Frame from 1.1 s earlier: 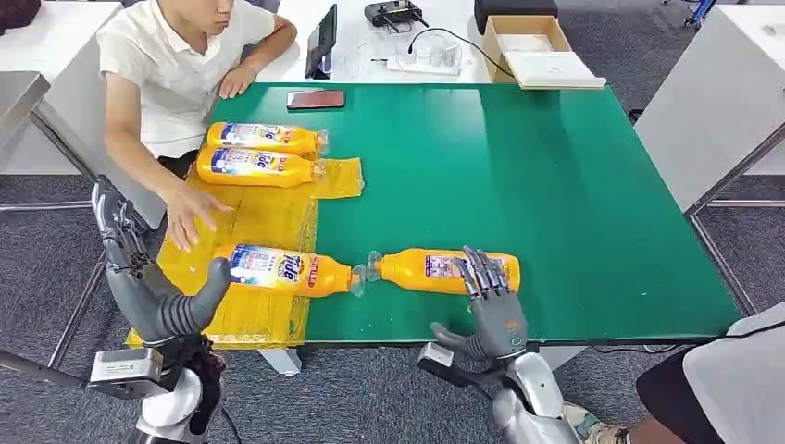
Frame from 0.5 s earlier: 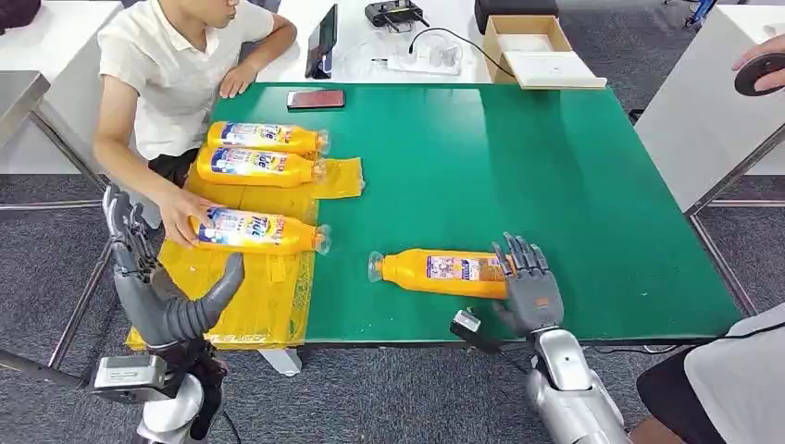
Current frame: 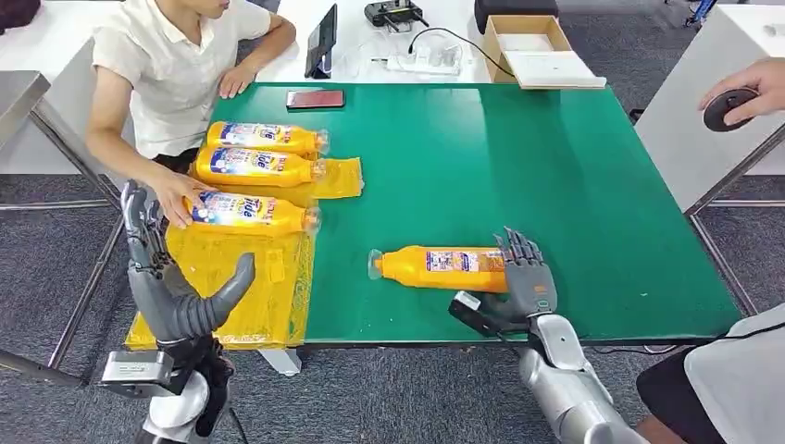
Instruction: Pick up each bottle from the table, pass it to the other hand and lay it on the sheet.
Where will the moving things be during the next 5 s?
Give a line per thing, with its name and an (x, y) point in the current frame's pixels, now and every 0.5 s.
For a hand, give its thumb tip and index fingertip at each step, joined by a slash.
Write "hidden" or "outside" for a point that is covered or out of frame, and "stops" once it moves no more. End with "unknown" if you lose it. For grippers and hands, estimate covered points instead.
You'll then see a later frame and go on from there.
orange detergent bottle: (446, 269) (443, 266) (440, 260) (439, 254) (436, 257) (438, 256) (456, 245) (434, 243) (386, 258) (338, 274) (319, 276)
round black device: (731, 110) (710, 134) (699, 145) (716, 127) (743, 99) hidden hidden hidden hidden hidden hidden
left robot hand: (248, 256)/(131, 185) (256, 254)/(147, 178) (263, 250)/(162, 173) (269, 248)/(174, 169) (271, 247)/(182, 170) (276, 249)/(198, 182) (292, 256)/(233, 206) (339, 300)/(309, 234) (337, 298)/(312, 229) (336, 296)/(316, 223) (328, 289)/(312, 233)
right robot hand: (482, 298)/(497, 237) (474, 294)/(484, 237) (466, 285)/(475, 239) (462, 278)/(473, 240) (461, 285)/(472, 246) (463, 294)/(477, 254) (470, 292)/(497, 251) (453, 291)/(480, 244) (411, 307)/(433, 255) (370, 323)/(387, 266) (354, 325)/(370, 266)
seated man's left hand (as seen in image): (215, 190)/(204, 209) (207, 96)/(218, 103) (247, 70)/(266, 78) (252, 74)/(272, 82) (252, 74)/(273, 82) (251, 71)/(272, 78) stops
bystander's hand: (726, 120)/(700, 107) (704, 145)/(685, 127) (691, 156)/(675, 136) (711, 131)/(689, 122) (756, 85)/(734, 81) (774, 66)/(765, 52) outside outside outside outside outside

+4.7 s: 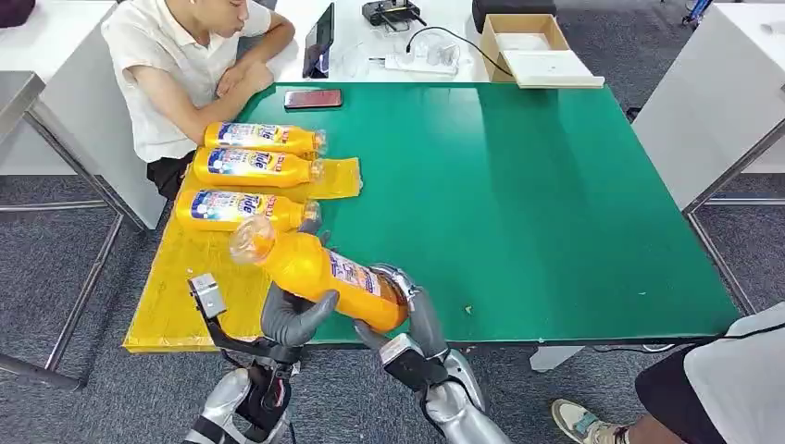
orange detergent bottle: (324, 276) (316, 276) (314, 277) (310, 276) (240, 262) (223, 253) (238, 257) (248, 265) (250, 262) (254, 261) (258, 264)
left robot hand: (334, 293)/(312, 221) (325, 286)/(313, 240) (329, 287)/(321, 243) (326, 286)/(320, 242) (255, 294)/(285, 244) (259, 275)/(231, 215) (267, 280)/(260, 227) (271, 287)/(282, 242) (279, 284)/(291, 237) (288, 285)/(301, 233) (309, 304)/(315, 236)
right robot hand: (358, 324)/(374, 266) (351, 325)/(367, 266) (341, 342)/(373, 254) (339, 346)/(369, 259) (456, 324)/(492, 266) (487, 321)/(515, 264) (477, 313)/(499, 260) (467, 304)/(485, 256) (464, 306)/(481, 258) stops
seated man's left hand (as seen in image): (250, 66)/(271, 74) (250, 66)/(271, 74) (250, 66)/(271, 74) (250, 66)/(271, 74) (253, 66)/(273, 74) (253, 66)/(273, 74) (253, 66)/(274, 74) (253, 66)/(273, 74) (255, 68)/(276, 75) (263, 66)/(283, 72) (291, 56)/(307, 55)
bystander's hand: outside outside outside outside outside (721, 209)/(705, 232) (693, 225)/(678, 248) (675, 233)/(662, 256) outside outside outside

